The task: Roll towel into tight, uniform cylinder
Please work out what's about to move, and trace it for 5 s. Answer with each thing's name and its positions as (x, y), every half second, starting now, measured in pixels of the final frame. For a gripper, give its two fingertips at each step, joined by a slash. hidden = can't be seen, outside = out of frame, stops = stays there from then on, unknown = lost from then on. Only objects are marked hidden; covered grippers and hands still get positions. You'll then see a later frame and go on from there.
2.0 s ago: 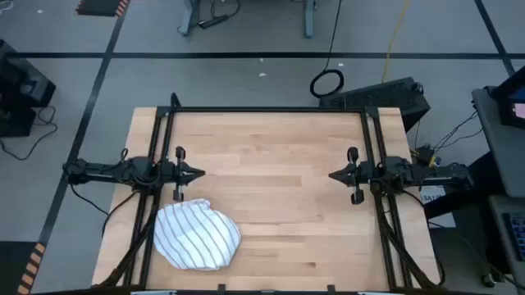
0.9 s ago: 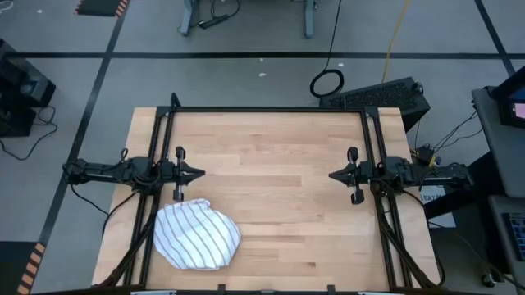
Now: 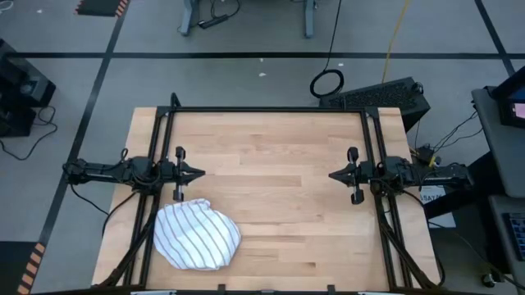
robot's left gripper: (206, 173)/(206, 175) (206, 173)/(206, 175) (206, 173)/(206, 175) (206, 173)/(206, 175) (206, 173)/(206, 175) (206, 172)/(206, 174) (206, 171)/(206, 173) (208, 179)/(207, 180) (211, 201)/(211, 208) (196, 204)/(198, 215) (199, 211)/(199, 211)
robot's right gripper: (328, 176)/(328, 176) (328, 176)/(328, 176) (328, 176)/(328, 176) (329, 175)/(329, 175) (325, 174)/(325, 174) (315, 173)/(315, 173) (279, 192)/(279, 192) (260, 209)/(260, 209) (264, 211)/(264, 211) stops

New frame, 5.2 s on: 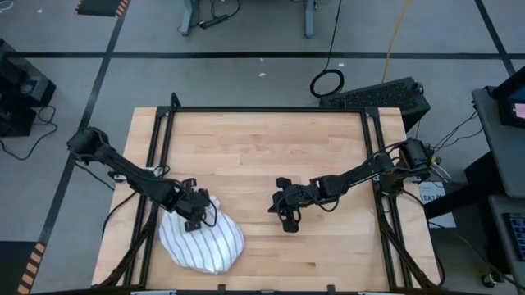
white striped towel: (201, 236) (221, 212) (229, 214) (231, 216) (248, 202) (269, 185) (291, 172) (288, 173) (279, 167) (268, 161) (268, 161)
robot's left gripper: (204, 206)/(204, 207) (226, 185)/(226, 186) (236, 193)/(236, 194) (242, 197)/(241, 197) (240, 181)/(241, 187) (228, 164)/(233, 169) (247, 174)/(251, 181) (282, 189)/(284, 197) (256, 141)/(261, 146) (264, 180)/(265, 188) (280, 185)/(282, 193)
robot's right gripper: (269, 211)/(269, 211) (259, 192)/(259, 192) (251, 192)/(252, 185) (250, 194)/(250, 188) (267, 176)/(267, 175) (282, 157)/(282, 157) (293, 135)/(293, 135) (279, 149)/(279, 149) (281, 159)/(281, 159) (284, 157)/(284, 157) (283, 152)/(283, 151)

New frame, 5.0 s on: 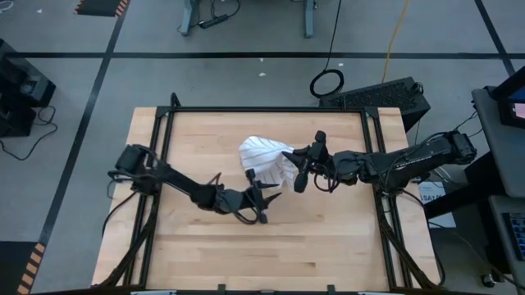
robot's left gripper: (280, 185)/(282, 193) (290, 175)/(297, 191) (291, 177)/(292, 178) (290, 180)/(295, 186) (290, 168)/(296, 177) (293, 174)/(293, 174) (287, 179)/(287, 179) (285, 185)/(285, 185) (283, 183)/(286, 191) (288, 181)/(294, 192) (291, 184)/(292, 184)

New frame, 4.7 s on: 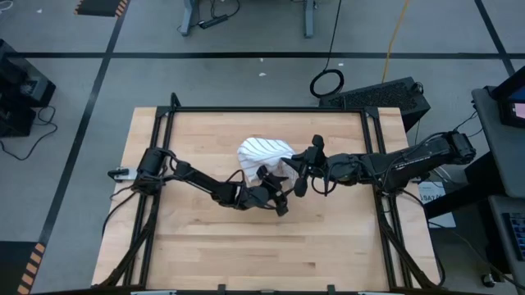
robot's left gripper: (289, 177)/(294, 187) (290, 184)/(290, 184) (284, 181)/(284, 181) (284, 177)/(284, 177) (282, 175)/(282, 175) (282, 178)/(282, 178) stops
robot's right gripper: (282, 158)/(282, 157) (283, 159)/(283, 159) (286, 162)/(288, 158) (302, 180)/(306, 170) (314, 186)/(317, 177) (315, 184)/(318, 174) (315, 176)/(318, 166) (318, 176)/(323, 168) (315, 174)/(320, 165) (315, 171)/(320, 162) (311, 175)/(314, 168)

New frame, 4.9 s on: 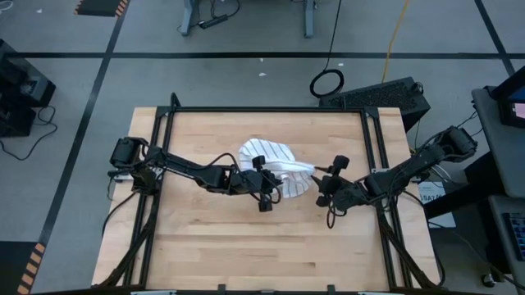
robot's left gripper: (283, 181)/(283, 181) (279, 180)/(279, 180) (278, 177)/(278, 177) (280, 181)/(280, 181) (287, 193)/(287, 195) (273, 186)/(275, 197) (273, 175)/(277, 187) (276, 164)/(280, 177) (286, 163)/(287, 178) (290, 174)/(290, 176) (285, 180)/(285, 180)
robot's right gripper: (311, 175)/(314, 167) (312, 174)/(315, 164) (311, 175)/(314, 166) (313, 160)/(314, 160) (316, 154)/(316, 154) (316, 154)/(316, 153) (306, 154)/(306, 153) (297, 158)/(297, 158) (296, 166)/(296, 166) (294, 170)/(295, 170) (304, 187)/(306, 181)

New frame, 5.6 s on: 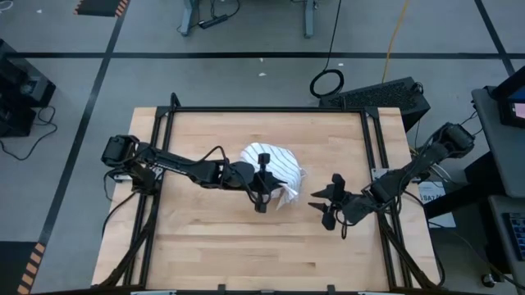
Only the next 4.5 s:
robot's left gripper: (287, 184)/(287, 184) (290, 178)/(290, 178) (291, 167)/(291, 167) (288, 156)/(289, 157) (287, 164)/(287, 165) (288, 168)/(288, 168) (288, 166)/(288, 166) stops
robot's right gripper: (309, 202)/(311, 195) (303, 204)/(306, 195) (296, 195)/(301, 187) (298, 188)/(298, 187) (296, 190)/(296, 190) (299, 199)/(300, 197) (306, 194)/(309, 185) (302, 181)/(308, 168) (293, 182)/(299, 167) (294, 169)/(296, 166)

